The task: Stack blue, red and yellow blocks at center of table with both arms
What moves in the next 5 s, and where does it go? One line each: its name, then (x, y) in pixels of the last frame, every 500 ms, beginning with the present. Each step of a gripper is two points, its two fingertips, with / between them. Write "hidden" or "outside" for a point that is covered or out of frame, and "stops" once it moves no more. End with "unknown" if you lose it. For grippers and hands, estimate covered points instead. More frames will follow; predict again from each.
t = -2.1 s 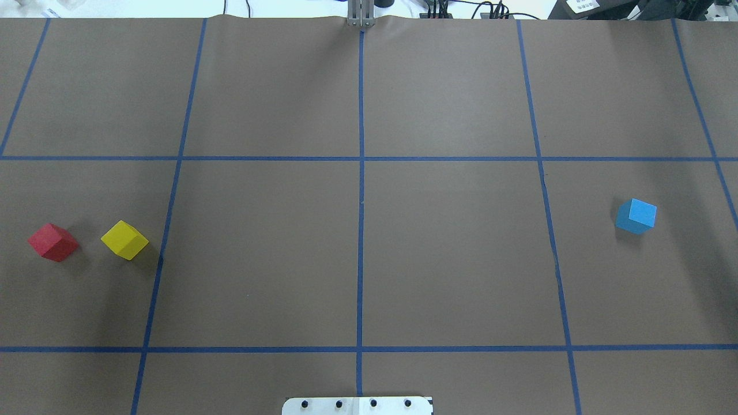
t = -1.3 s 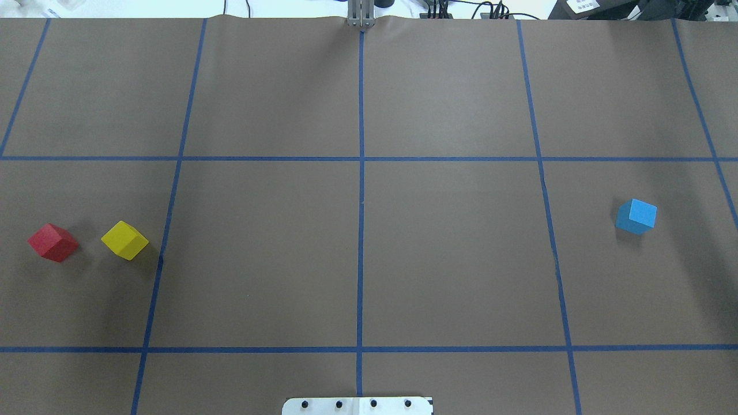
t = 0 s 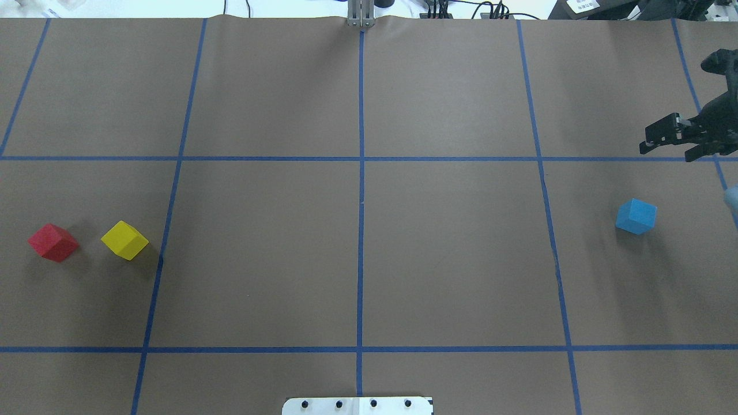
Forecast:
blue block: (637, 216) (637, 216) (637, 216) (637, 216) (637, 216) (599, 193) (546, 161) (458, 141) (390, 160) (366, 177) (362, 185)
robot's right gripper: (641, 151)/(684, 159) (636, 181)/(680, 193) (627, 207)/(670, 217) (626, 215)/(670, 225) (621, 216)/(663, 224) (621, 214)/(647, 220) (561, 174)/(586, 178) (439, 139)/(464, 139) (369, 166)/(393, 163) (353, 181)/(378, 178) (347, 190)/(371, 187)

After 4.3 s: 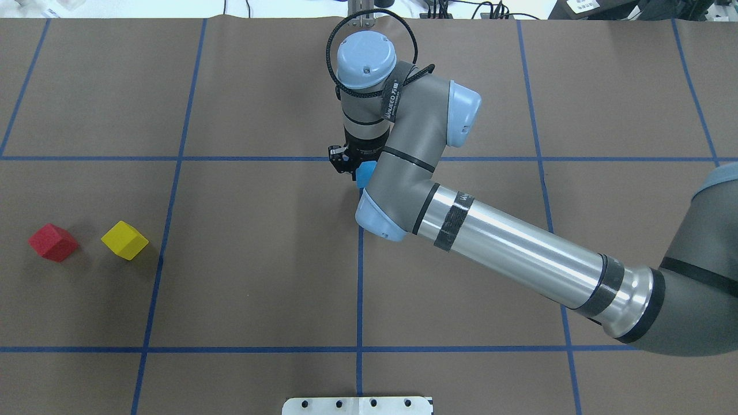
blue block: (368, 174) (364, 182) (359, 189) stops
robot's left gripper: outside outside outside outside outside outside (11, 200)/(53, 202) (20, 212)/(53, 235) (23, 214)/(52, 240) (23, 218)/(52, 243) (30, 226)/(58, 251)
robot's right gripper: (356, 177)/(381, 174) (349, 186)/(373, 184) (346, 195)/(370, 193) (339, 192)/(376, 189) (352, 158)/(395, 157) (420, 123)/(464, 122) (474, 115)/(517, 110) (494, 120)/(537, 115) (498, 123)/(541, 118) stops

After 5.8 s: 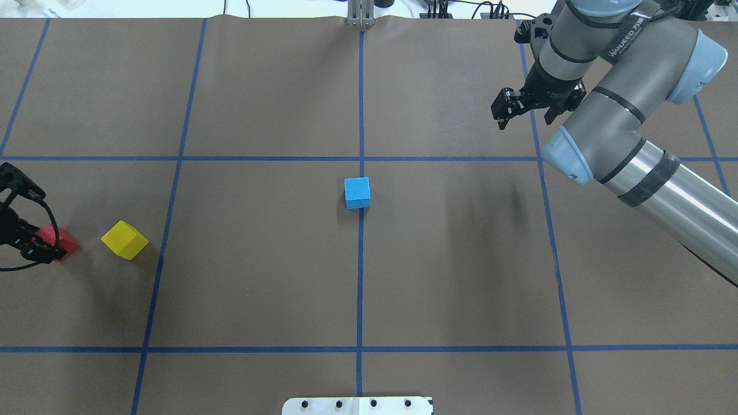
red block: (53, 242) (61, 240) (90, 223) (185, 207) (281, 190) (346, 178) (356, 179) (356, 182) stops
robot's left gripper: (38, 231)/(62, 253) (45, 233)/(61, 247) (87, 201)/(108, 213) (190, 167)/(216, 172) (289, 179)/(316, 177) (336, 178)/(362, 175) (343, 179)/(369, 176) (342, 181)/(367, 178) (343, 184)/(368, 181) (343, 184)/(368, 182) (334, 181)/(378, 177)
robot's right gripper: (501, 126)/(544, 121) (501, 125)/(544, 121) (501, 124)/(544, 119) (509, 125)/(551, 120) (510, 124)/(552, 119) (529, 118)/(571, 112) (577, 112)/(619, 105) (592, 113)/(634, 107) stops

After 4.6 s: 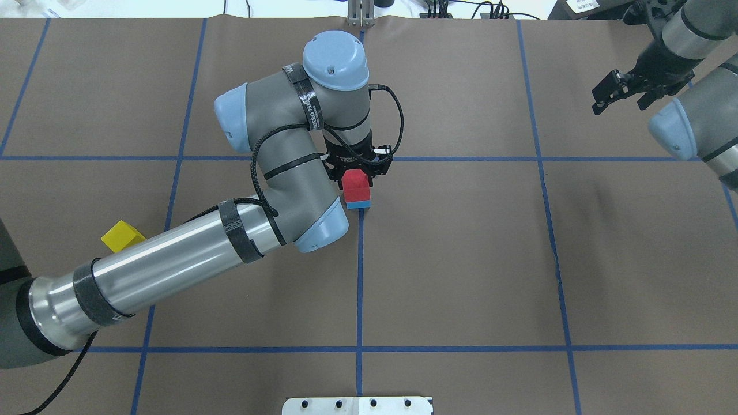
robot's left gripper: (342, 184)/(369, 182) (334, 180)/(378, 176) (308, 151)/(355, 146) (181, 156)/(229, 164) (108, 177)/(151, 193) (104, 187)/(141, 204) (111, 200)/(147, 218) (115, 210)/(150, 229) (109, 219)/(144, 238) (111, 227)/(144, 245) (120, 233)/(140, 244)
robot's right gripper: (596, 111)/(638, 106) (597, 110)/(639, 105) (619, 109)/(661, 105) (673, 119)/(716, 114) (712, 141)/outside (725, 155)/outside stops

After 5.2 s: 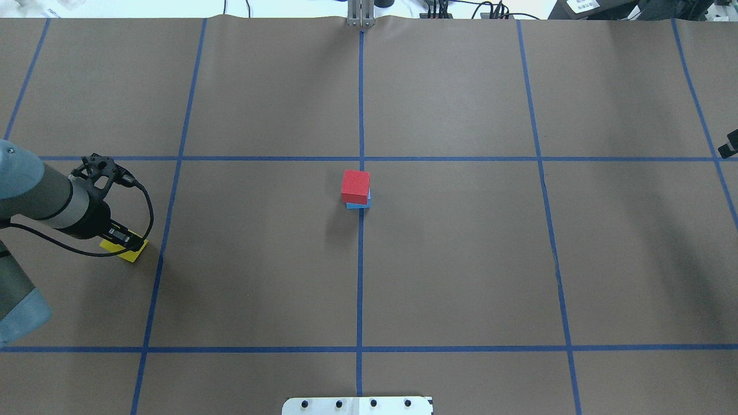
yellow block: (125, 243) (194, 203) (265, 180) (342, 163) (346, 168) (351, 172) (354, 175) stops
robot's left gripper: (121, 232)/(142, 243) (186, 193)/(213, 202) (279, 166)/(308, 170) (329, 159)/(357, 163) (336, 164)/(363, 168) (338, 166)/(365, 170) (342, 171)/(368, 175) (342, 172)/(368, 175) (342, 171)/(368, 175) (340, 169)/(375, 172) (335, 160)/(381, 162)

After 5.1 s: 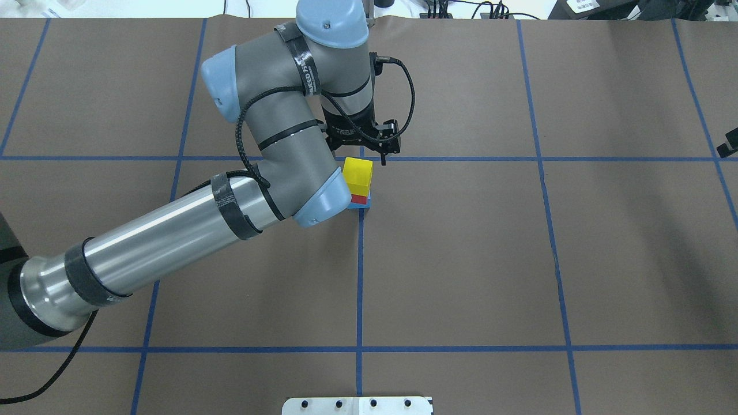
robot's left gripper: (332, 153)/(379, 155) (247, 139)/(299, 140) (49, 150)/(102, 164) outside outside outside outside stops
robot's right gripper: (723, 152)/outside (731, 148)/outside outside outside outside outside outside outside outside stops

